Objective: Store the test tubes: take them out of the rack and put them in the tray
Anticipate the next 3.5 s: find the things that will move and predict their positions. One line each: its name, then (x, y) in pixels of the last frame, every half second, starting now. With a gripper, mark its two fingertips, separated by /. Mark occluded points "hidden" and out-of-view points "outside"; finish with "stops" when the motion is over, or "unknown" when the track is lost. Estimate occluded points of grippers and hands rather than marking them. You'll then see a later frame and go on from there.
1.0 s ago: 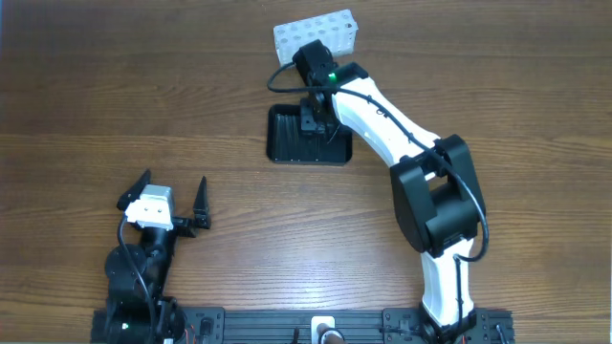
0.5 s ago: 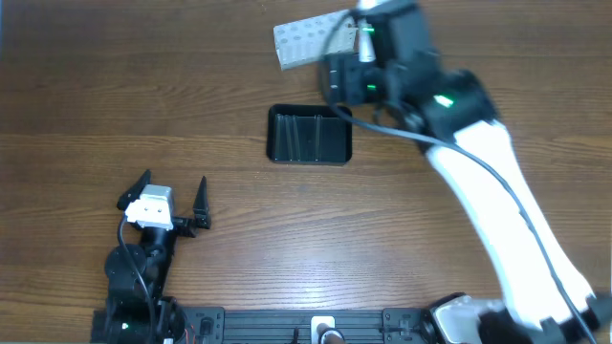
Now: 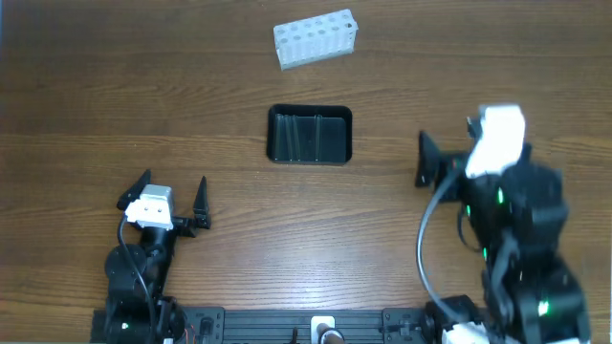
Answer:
right gripper: (422, 132)/(492, 127) (423, 159)/(487, 159) (425, 175)/(484, 176) stops

